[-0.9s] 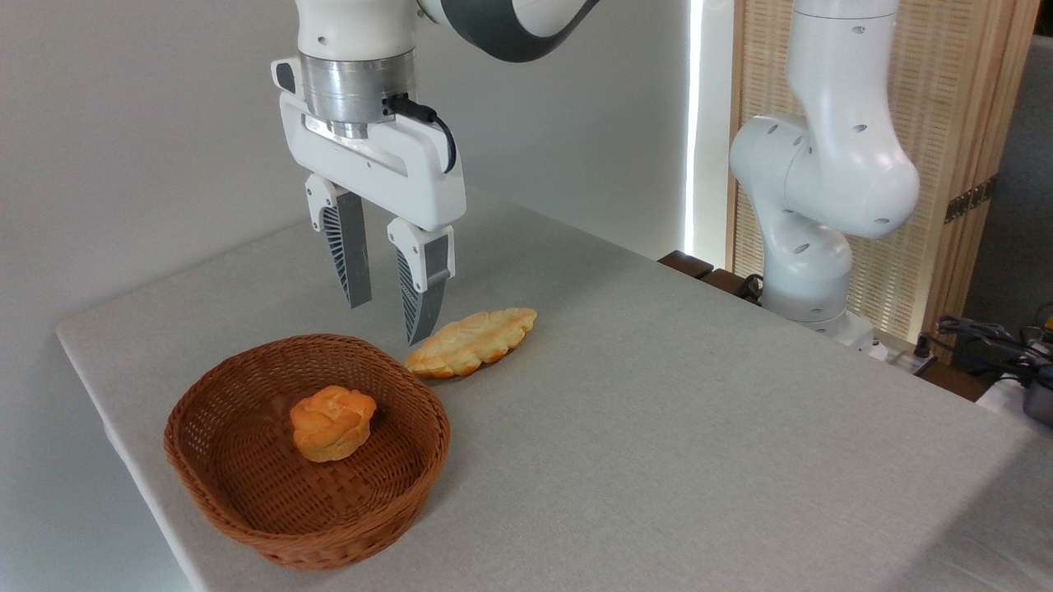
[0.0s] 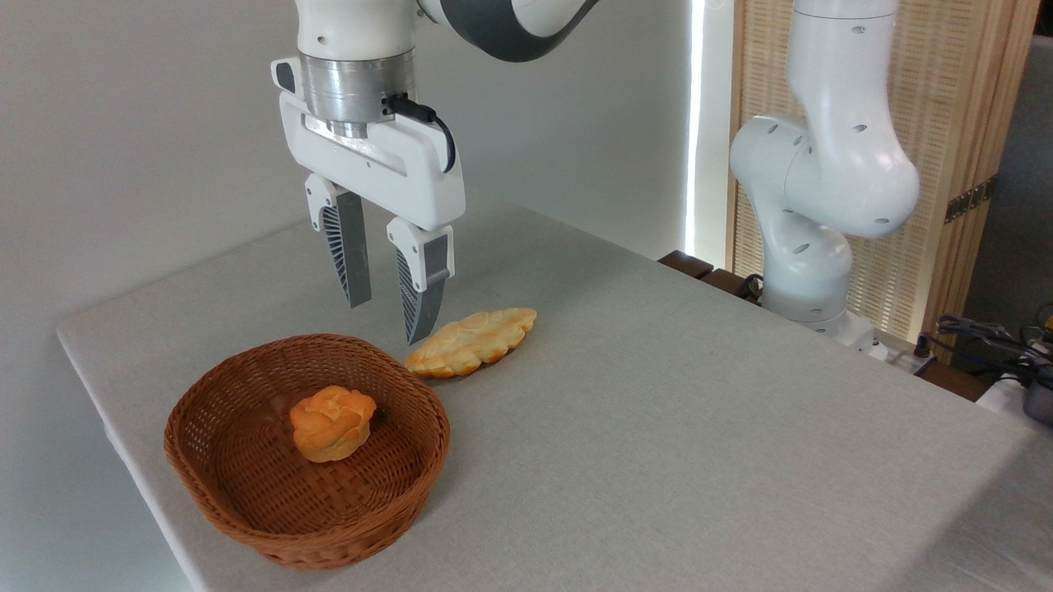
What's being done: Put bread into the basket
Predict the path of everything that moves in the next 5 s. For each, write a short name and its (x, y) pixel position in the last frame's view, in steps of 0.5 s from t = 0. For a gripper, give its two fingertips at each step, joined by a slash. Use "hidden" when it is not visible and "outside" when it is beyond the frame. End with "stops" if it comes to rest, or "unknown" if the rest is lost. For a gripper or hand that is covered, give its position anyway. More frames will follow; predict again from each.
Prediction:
long golden croissant: (471, 342) (471, 342) (471, 342) (471, 342) (471, 340) (462, 329) (463, 331) (460, 327) (449, 302) (397, 286) (329, 321)
white gripper with gray fingers: (360, 304)/(420, 342) (367, 304)/(421, 341) (387, 309)/(430, 344) (426, 322)/(461, 357) (448, 334)/(479, 365) (449, 337)/(477, 365) (453, 339)/(472, 359) (449, 333)/(465, 348) (436, 306)/(451, 320) (382, 289)/(401, 305) (312, 324)/(335, 342)

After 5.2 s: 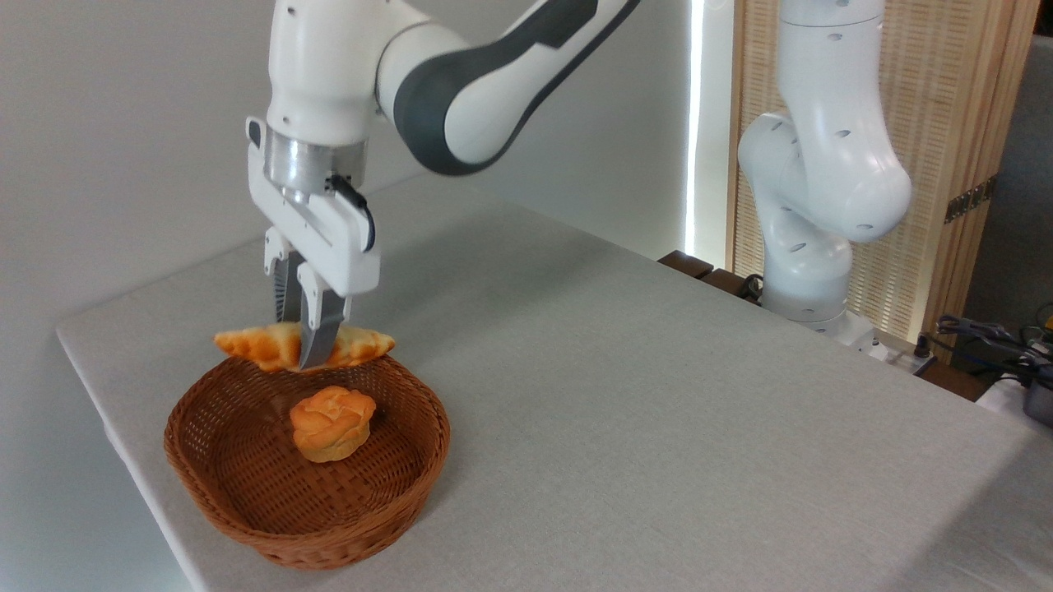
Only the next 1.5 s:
long golden croissant: (304, 345) (290, 386) stops
white gripper with gray fingers: (286, 349)/(311, 367) (276, 347)/(313, 386) (265, 335)/(309, 383) (314, 270)/(362, 311)

